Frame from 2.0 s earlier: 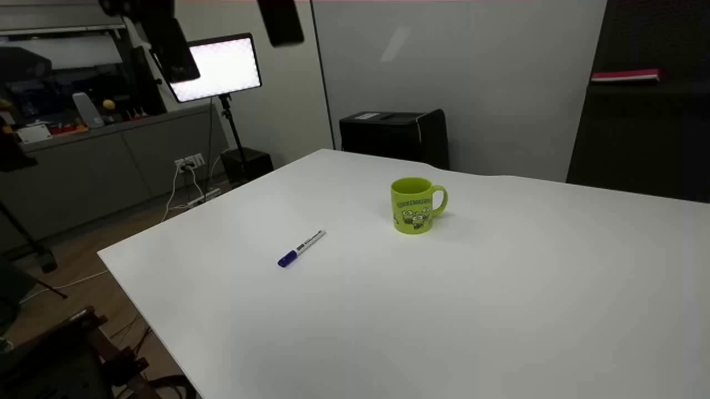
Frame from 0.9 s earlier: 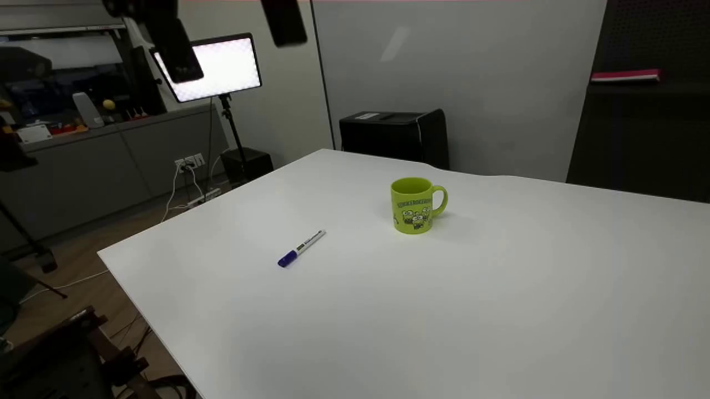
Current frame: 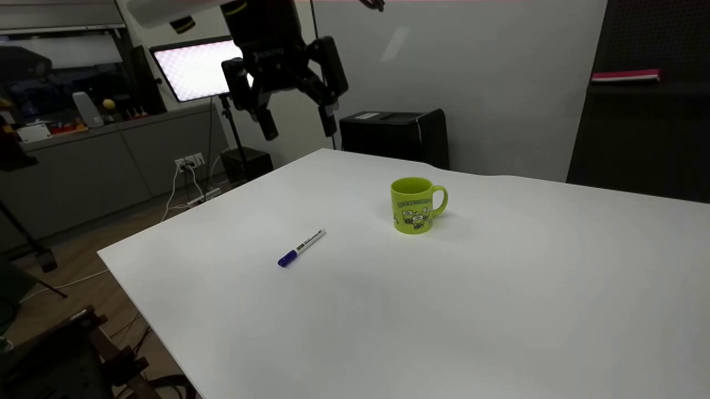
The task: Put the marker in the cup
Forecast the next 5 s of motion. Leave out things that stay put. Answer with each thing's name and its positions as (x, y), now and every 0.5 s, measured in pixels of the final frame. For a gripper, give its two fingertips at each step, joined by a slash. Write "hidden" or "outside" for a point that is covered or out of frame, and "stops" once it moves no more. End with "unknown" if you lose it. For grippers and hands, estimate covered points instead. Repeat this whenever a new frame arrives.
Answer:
gripper: (330, 132)/(276, 136) (331, 140)/(293, 139) (331, 146)/(295, 144) (331, 146)/(295, 144) (323, 184)/(287, 180) (316, 208)/(282, 203) (313, 222)/(281, 216) (324, 237)/(293, 230) (324, 248)/(294, 241) (314, 251)/(295, 246) (305, 248)/(299, 247)

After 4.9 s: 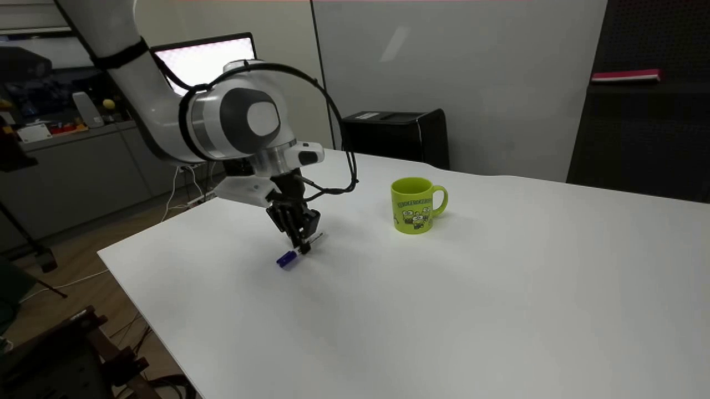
white marker with blue cap: (301, 249) (309, 225) (334, 187) (335, 173) (342, 152) (358, 150) (373, 156) (380, 164) (386, 171) (384, 175) (389, 180)
gripper: (306, 249)/(300, 247) (315, 226)/(309, 224) (340, 191)/(334, 189) (341, 177)/(335, 174) (349, 159)/(342, 156) (363, 157)/(357, 154) (377, 164)/(371, 160) (394, 173)/(388, 169) (388, 178)/(382, 174) (388, 183)/(382, 179) (392, 188)/(386, 183)

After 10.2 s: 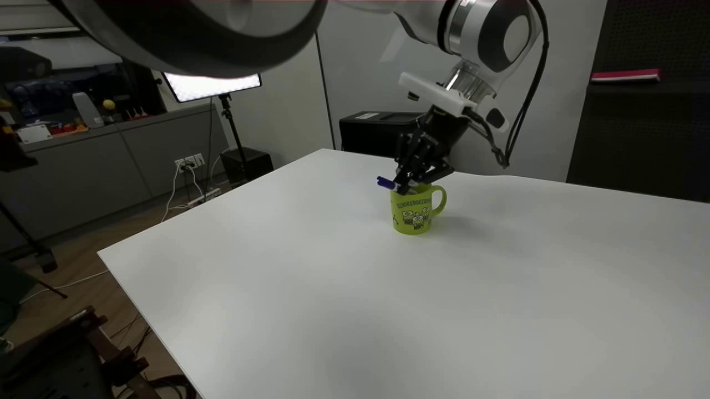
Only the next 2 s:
white marker with blue cap: (397, 188) (411, 203) stops
gripper: (400, 195)/(395, 190) (410, 200)/(390, 183) (429, 180)/(398, 160) (440, 159)/(407, 145) (445, 168)/(411, 157)

